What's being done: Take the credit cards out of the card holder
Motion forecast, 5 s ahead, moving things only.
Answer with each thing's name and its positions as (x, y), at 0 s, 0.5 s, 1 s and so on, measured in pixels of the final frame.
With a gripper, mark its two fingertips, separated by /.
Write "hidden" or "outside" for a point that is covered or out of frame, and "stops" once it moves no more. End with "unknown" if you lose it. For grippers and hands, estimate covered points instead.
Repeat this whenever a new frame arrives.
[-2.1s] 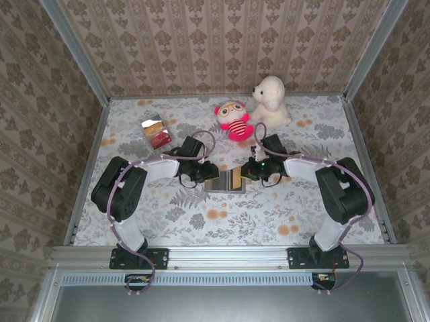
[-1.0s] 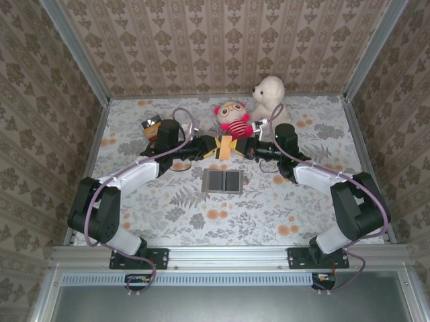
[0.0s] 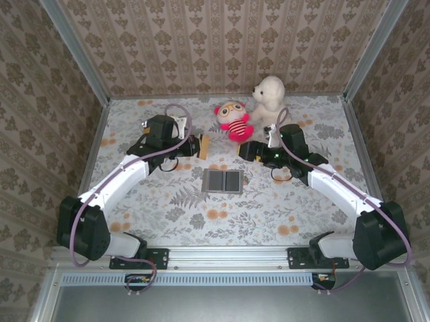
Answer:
gold card with black stripe: (203, 147) (169, 116) (153, 114) (155, 122) (157, 127) (161, 130) (161, 132) (164, 135) (164, 136) (164, 137) hidden
clear card stand: (157, 132) (157, 132) (157, 132) (157, 132) (157, 133) (161, 134) (162, 135) (166, 138) stops
robot's left gripper: (199, 144)/(199, 144) (168, 115)/(168, 115) (152, 117)/(152, 117) (154, 121)/(154, 121) (155, 127)/(155, 127) (162, 129)/(162, 129) (159, 130)/(159, 130) (166, 135)/(166, 135) (161, 129)/(165, 132) (163, 102)/(177, 108) (189, 140)/(206, 141)
robot's right gripper: (238, 151)/(253, 156) (240, 155)/(258, 159) (234, 152)/(250, 159) (232, 148)/(245, 159) (231, 148)/(244, 159) (232, 148)/(244, 159) (232, 148)/(244, 160) (232, 149)/(244, 160) (232, 149)/(244, 160) (230, 162)/(245, 168) (225, 177)/(235, 178)

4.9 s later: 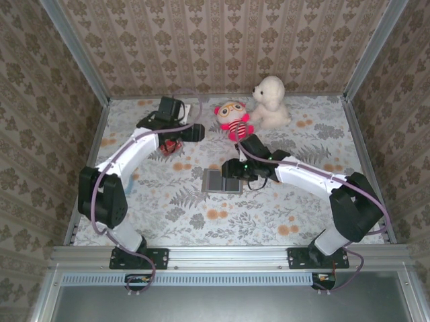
plain black card: (232, 181) (233, 181) (233, 180) (233, 180) (233, 180) (233, 180) (232, 180) (232, 180) (231, 179) (226, 178) (218, 177)
robot's left gripper: (184, 132)/(201, 133) (200, 161)/(213, 159) (218, 170)/(223, 169) (224, 174)/(228, 173) (223, 177)/(227, 176) (223, 179)/(227, 177) (224, 179)/(227, 178) (225, 178)/(227, 177) (225, 178)/(226, 177) (223, 177)/(223, 177) (214, 179)/(214, 179)
robot's right gripper: (224, 173)/(236, 174) (231, 184)/(238, 185) (237, 178)/(241, 179) stops

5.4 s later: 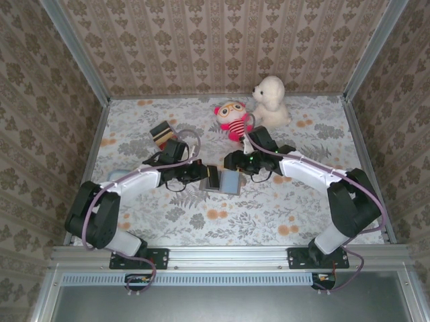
plain black card: (212, 176) (215, 162) (218, 147) (215, 145) (205, 151) (180, 138) (157, 119) (155, 119) (158, 124) (158, 128) (158, 129)
robot's left gripper: (208, 175)/(208, 175) (211, 154)/(211, 154) (212, 145)/(212, 145) (211, 141)/(212, 140) (206, 146)/(206, 146) (177, 128)/(177, 128) (157, 116)/(157, 116) (160, 114)/(160, 114) (163, 121)/(163, 121) (160, 124)/(163, 128) (151, 108)/(163, 115)
robot's right gripper: (225, 166)/(234, 169) (223, 152)/(232, 158) (222, 148)/(223, 150) (215, 149)/(216, 150) (220, 151)/(226, 157) (233, 155)/(251, 158) (235, 157)/(253, 158) (234, 158)/(253, 160) (233, 158)/(251, 161) stops

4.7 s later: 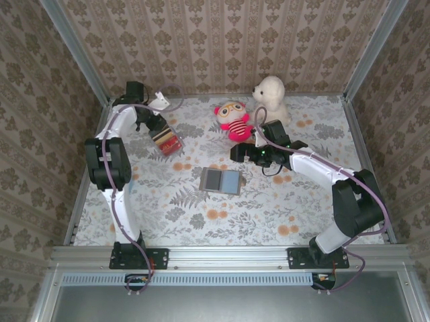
robot's left gripper: (158, 119)/(163, 125) (148, 108)/(165, 115) (158, 143)/(180, 144) (160, 157)/(180, 150) (178, 163)/(191, 158) (195, 178)/(204, 175) (199, 179)/(205, 177) (201, 179)/(203, 179) (204, 181)/(205, 181) (202, 176)/(210, 175) (209, 174)/(213, 172)
robot's right gripper: (231, 156)/(249, 160) (230, 162)/(248, 165) (223, 180)/(239, 183) (231, 187)/(241, 189) (229, 188)/(236, 188) (229, 186)/(236, 186) (230, 185)/(236, 185) (231, 186)/(234, 186) (231, 184)/(233, 185) (235, 176)/(243, 176) (225, 182)/(229, 182)

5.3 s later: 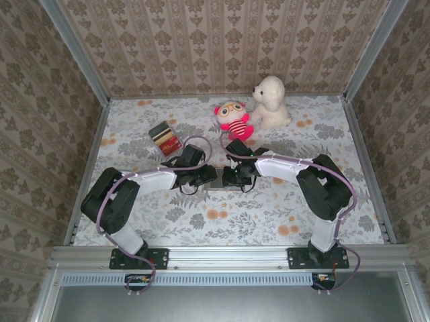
grey card holder: (224, 178) (224, 178) (224, 178) (224, 178) (217, 179) (209, 180) stops
robot's left gripper: (209, 178)/(214, 176) (208, 180)/(216, 177) (210, 180)/(214, 178) (214, 177)/(218, 175) (211, 177)/(211, 177) (203, 178)/(212, 176) (216, 174)/(227, 171) (197, 179)/(209, 174) (202, 177)/(208, 175) (205, 179)/(210, 177) (206, 180)/(212, 178)
robot's right gripper: (225, 184)/(230, 184) (226, 186)/(231, 186) (226, 186)/(230, 186) (226, 186)/(230, 186) (229, 173)/(239, 174) (243, 159)/(259, 162) (243, 158)/(259, 161) (220, 177)/(230, 177) (218, 180)/(223, 180) (220, 183)/(226, 184) (221, 184)/(226, 184)

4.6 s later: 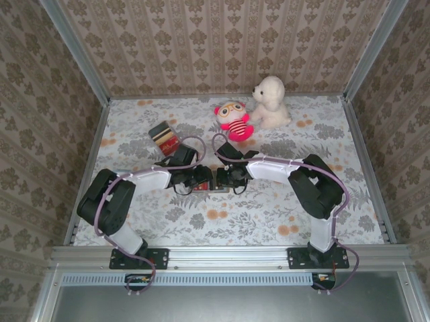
black card with gold chip: (216, 180) (216, 180) (216, 180) (215, 180) (214, 178) (213, 170) (212, 162) (211, 156) (209, 155) (208, 155) (195, 153)
robot's left gripper: (205, 180)/(211, 177) (207, 180)/(212, 178) (208, 180)/(212, 178) (208, 180)/(210, 179) (206, 177)/(206, 177) (198, 175)/(198, 175) (198, 164)/(198, 164) (204, 153)/(204, 153) (204, 152)/(205, 151) (207, 152)/(207, 152) (193, 154)/(193, 154)
robot's right gripper: (220, 184)/(226, 184) (220, 184)/(225, 184) (219, 185)/(224, 185) (219, 185)/(224, 185) (219, 184)/(224, 185) (218, 183)/(224, 184) (213, 159)/(222, 163) (213, 156)/(216, 158) (213, 155)/(214, 157) (211, 159)/(212, 160) (223, 152)/(232, 158)

